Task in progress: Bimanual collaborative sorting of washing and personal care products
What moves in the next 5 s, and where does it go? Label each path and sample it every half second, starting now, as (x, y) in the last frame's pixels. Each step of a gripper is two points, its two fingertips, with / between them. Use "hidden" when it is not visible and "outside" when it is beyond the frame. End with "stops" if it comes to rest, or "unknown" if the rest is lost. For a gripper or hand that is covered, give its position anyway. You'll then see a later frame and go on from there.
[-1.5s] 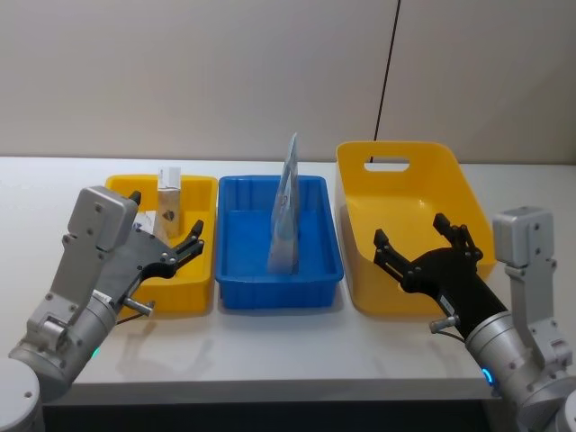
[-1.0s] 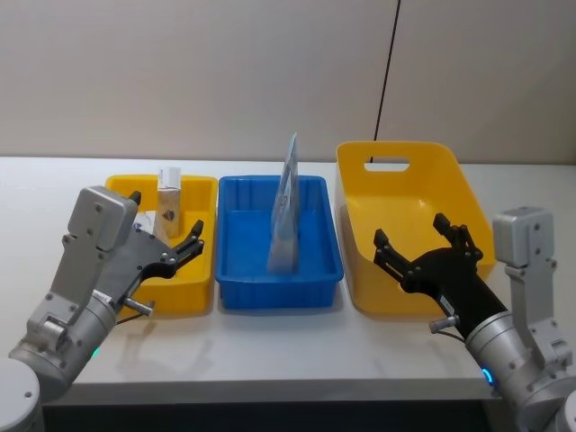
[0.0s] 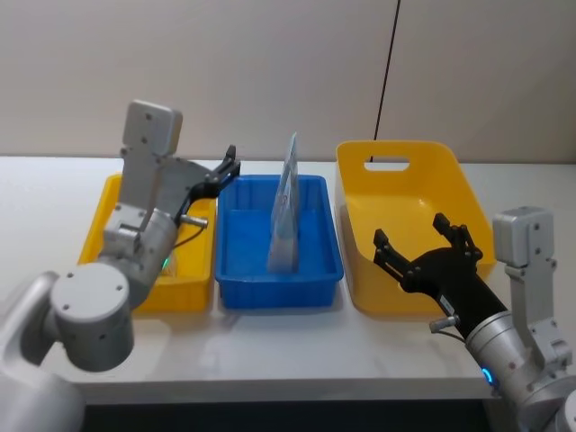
left gripper: (168, 136)/(232, 148) (166, 143)/(230, 153) (165, 150)/(228, 158) (155, 182)/(221, 189) (141, 208)/(206, 211) (137, 217)/(199, 215) (136, 225)/(195, 220) (129, 235)/(187, 229) (124, 240)/(182, 233) (110, 234)/(167, 225) (111, 230)/(167, 220)

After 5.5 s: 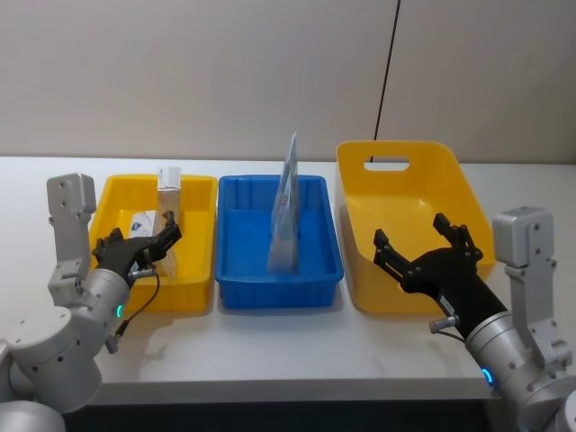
white marbled soap box: (151, 245) (151, 245) (151, 245) (151, 245) (147, 239) (138, 217) (145, 174) (172, 139) (212, 129) (256, 135) (291, 177)
left gripper: (117, 230)/(171, 218) (118, 231)/(171, 222) (121, 231)/(172, 225) (125, 233)/(161, 228) (122, 233)/(150, 227) (112, 208)/(143, 201) (116, 162)/(149, 157) (142, 124)/(176, 127) (183, 107)/(217, 117) (225, 109)/(259, 126) (257, 143)/(292, 168)

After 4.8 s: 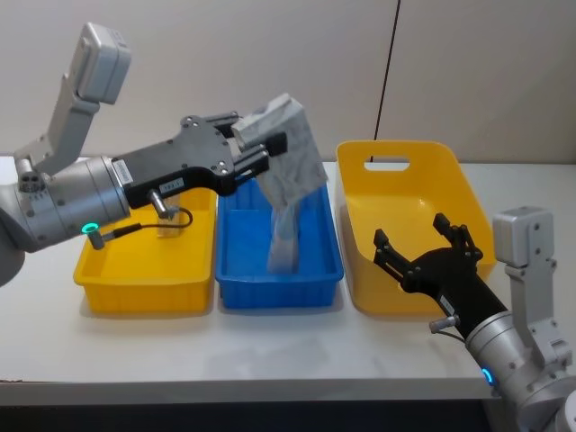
white marbled soap box: (281, 151) (305, 216) (294, 257) (284, 270) (279, 265) stops
left gripper: (247, 121)/(283, 142) (272, 175)/(307, 206) (270, 211)/(298, 245) (266, 221)/(290, 257) (262, 217)/(285, 251) stops
right gripper: (380, 233)/(439, 217) (380, 233)/(439, 217) (380, 233)/(439, 217) (380, 233)/(439, 217) (377, 233)/(436, 216) (369, 233)/(423, 212) (361, 234)/(405, 208) (355, 240)/(386, 208) (353, 250)/(374, 215) (350, 261)/(362, 222) (345, 271)/(348, 228)

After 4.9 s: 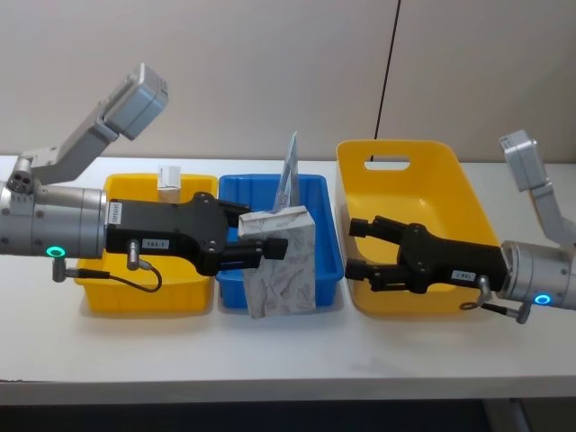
white marbled soap box: (277, 262) (277, 262) (277, 262) (277, 262) (277, 262) (275, 262) (275, 261) (291, 262) (330, 248) (373, 231) (400, 211)
left gripper: (261, 214)/(284, 248) (261, 214)/(284, 248) (261, 214)/(284, 248) (261, 214)/(284, 248) (261, 214)/(284, 248) (261, 214)/(284, 248) (264, 213)/(286, 254) (269, 212)/(288, 262) stops
right gripper: (348, 269)/(352, 227) (331, 278)/(335, 233) (314, 286)/(318, 239) (294, 295)/(299, 245) (268, 300)/(276, 250) (255, 298)/(268, 258) (253, 295)/(268, 261) (269, 296)/(284, 260) (305, 280)/(324, 248) (346, 260)/(370, 232) (372, 239)/(399, 215)

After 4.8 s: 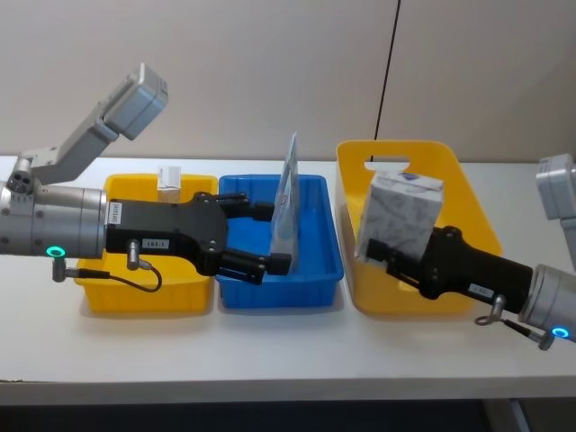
white marbled soap box: (399, 220) (402, 198) (405, 176) (408, 155) (408, 143) (410, 152) (411, 188) (413, 212) (404, 222) stops
right gripper: (370, 248)/(397, 222) (375, 225)/(402, 203) (380, 201)/(407, 184) (384, 179)/(412, 167) (386, 165)/(414, 156) (393, 164)/(419, 154) (397, 158)/(428, 147) (392, 149)/(435, 136) (380, 149)/(427, 134) (363, 177)/(413, 159) (343, 204)/(395, 184)

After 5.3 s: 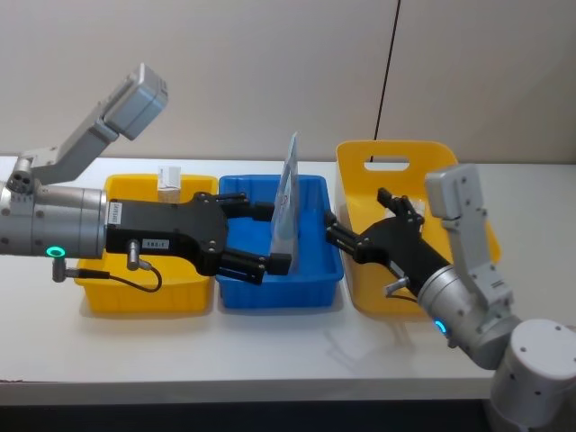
light blue refill pouch: (284, 224) (284, 224) (284, 224) (284, 224) (284, 224) (284, 224) (285, 219) (289, 207) (293, 196) (333, 143) (384, 133)
right gripper: (328, 214)/(382, 193) (305, 218)/(355, 193) (281, 222)/(329, 193) (268, 225)/(315, 196) (267, 226)/(312, 200) (273, 219)/(303, 205) (282, 207)/(298, 202) (293, 190)/(306, 187) (304, 173)/(314, 173) (349, 121)/(359, 121) (401, 110)/(410, 112)

